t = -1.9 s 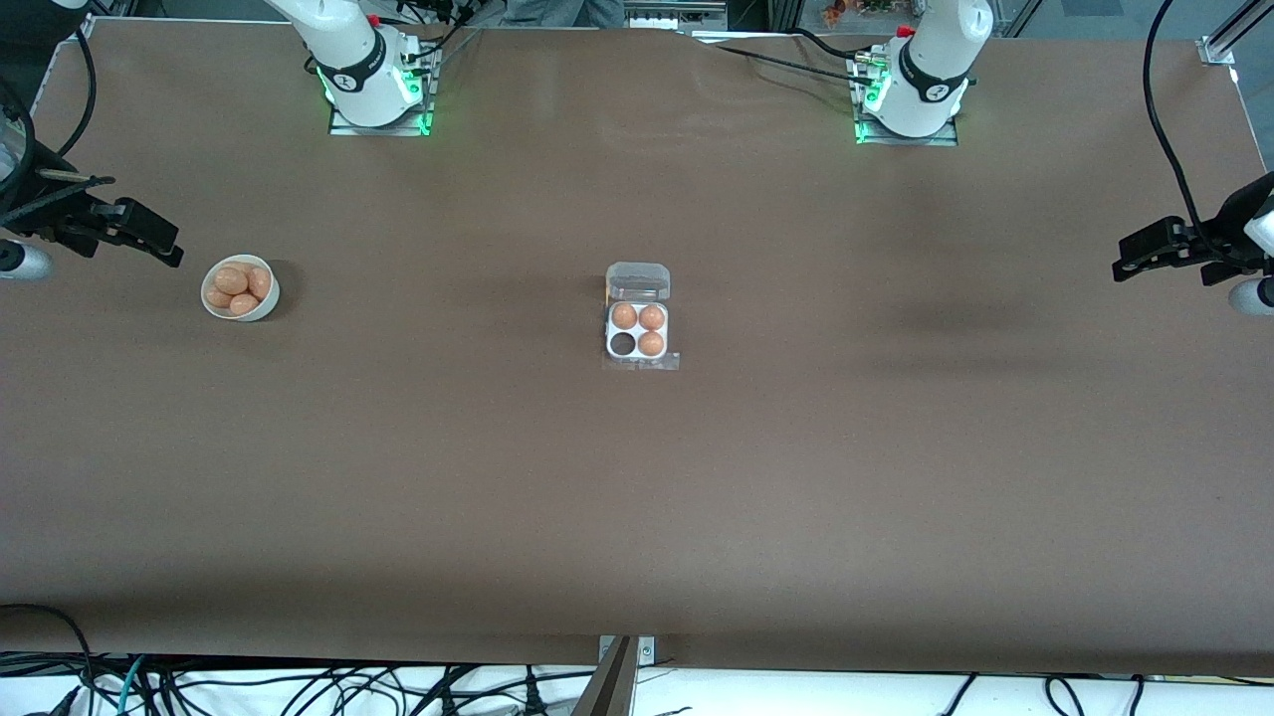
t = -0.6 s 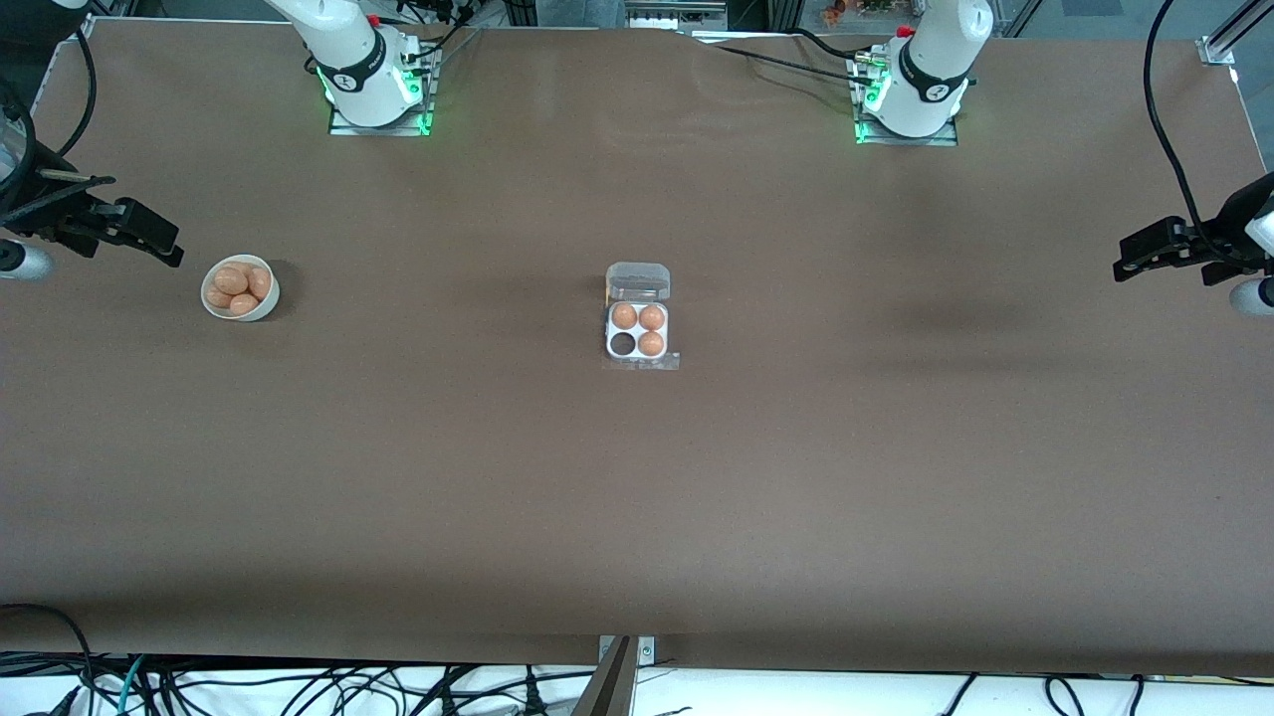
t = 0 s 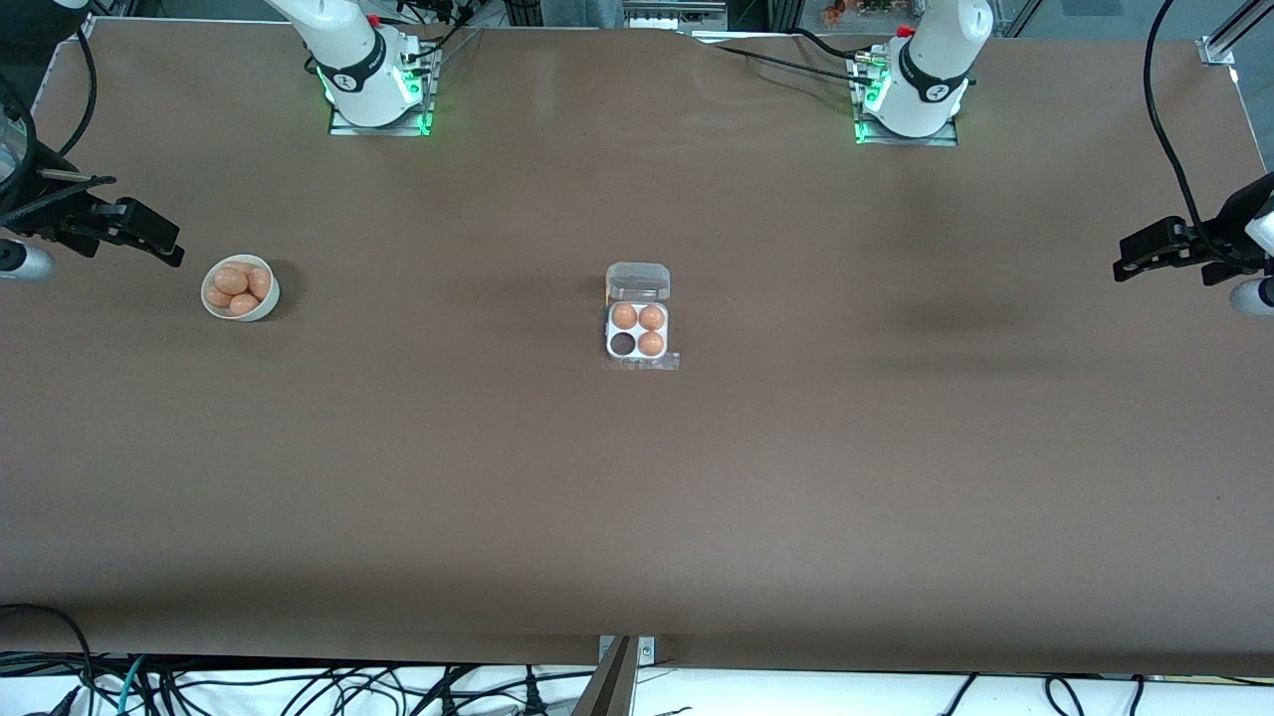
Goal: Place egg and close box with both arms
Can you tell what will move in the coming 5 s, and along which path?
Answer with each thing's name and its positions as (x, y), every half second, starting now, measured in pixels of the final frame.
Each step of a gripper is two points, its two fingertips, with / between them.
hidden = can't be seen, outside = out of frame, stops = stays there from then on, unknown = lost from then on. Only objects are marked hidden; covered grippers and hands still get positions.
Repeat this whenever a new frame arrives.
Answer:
robot's right gripper: (98, 251)/(176, 260) (98, 250)/(176, 260) (98, 250)/(176, 259) (130, 271)/(205, 271) (177, 311)/(237, 316) (200, 293)/(253, 296) (199, 283)/(251, 283) (209, 283)/(250, 282) stops

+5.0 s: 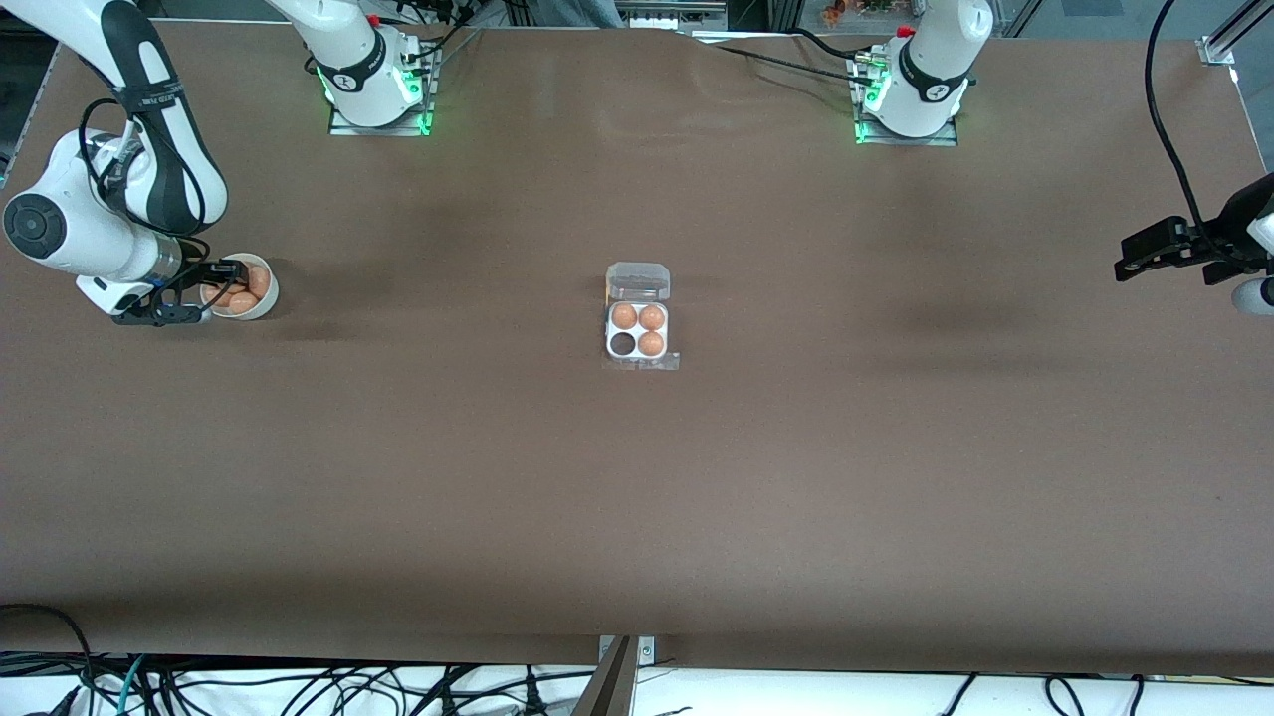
brown egg: (231, 280) (222, 279) (289, 301) (385, 322) (476, 327) (567, 331) (623, 334) hidden hidden hidden hidden
robot's left gripper: (1121, 273)/(1204, 275) (1121, 273)/(1203, 275) (1121, 272)/(1203, 275) (1120, 272)/(1203, 275) (1120, 272)/(1203, 275) (1120, 272)/(1203, 275) (1120, 272)/(1203, 275) (1120, 272)/(1202, 275) (1116, 273)/(1198, 276) (1115, 274)/(1197, 276) (993, 277)/(1047, 275)
robot's right gripper: (215, 281)/(242, 280) (203, 279)/(231, 278) (248, 304)/(279, 304) (396, 337)/(425, 341) (526, 351)/(554, 358) (579, 338)/(606, 345) (603, 328)/(629, 335) (611, 325)/(636, 331) (613, 324)/(646, 332) (595, 332)/(646, 346) (548, 376)/(598, 394)

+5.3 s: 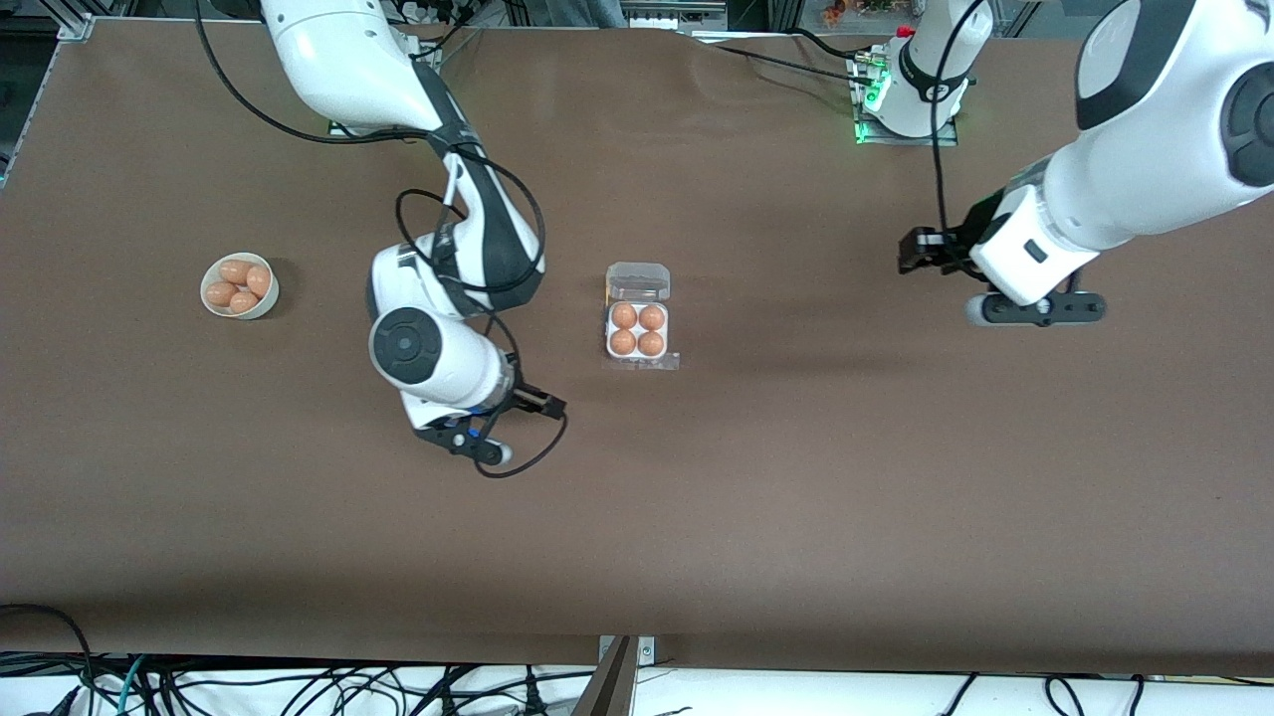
clear plastic egg box lid: (637, 280) (637, 280) (637, 280) (637, 280) (637, 284) (637, 291) (637, 299) (637, 320) stops
robot's left gripper: (906, 265)/(946, 265) (817, 233)/(822, 233) (726, 218)/(729, 218) (680, 229)/(684, 229) (658, 233)/(662, 233) (647, 252)/(653, 251) (649, 269)/(656, 269) (656, 300)/(664, 299) (737, 385)/(785, 376) (908, 404)/(981, 393) (1036, 394)/(1116, 381)
robot's right gripper: (501, 389)/(553, 408) (394, 395)/(452, 412) (265, 363)/(332, 373) (139, 273)/(210, 283) (92, 241)/(170, 248) (81, 246)/(160, 253) (85, 249)/(164, 256) stops

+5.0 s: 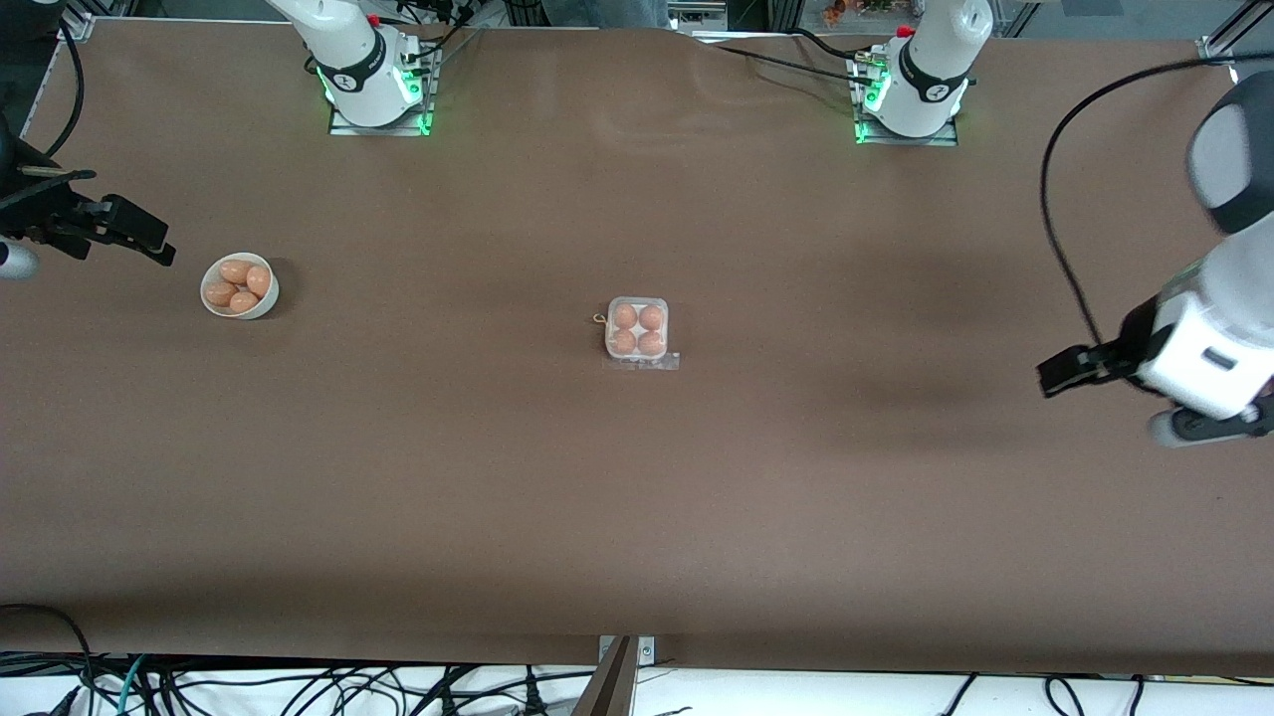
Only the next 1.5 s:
robot's left gripper: (1047, 388)/(1127, 375) (1094, 345)/(1175, 335) (1096, 284)/(1181, 278) (1097, 273)/(1181, 268)

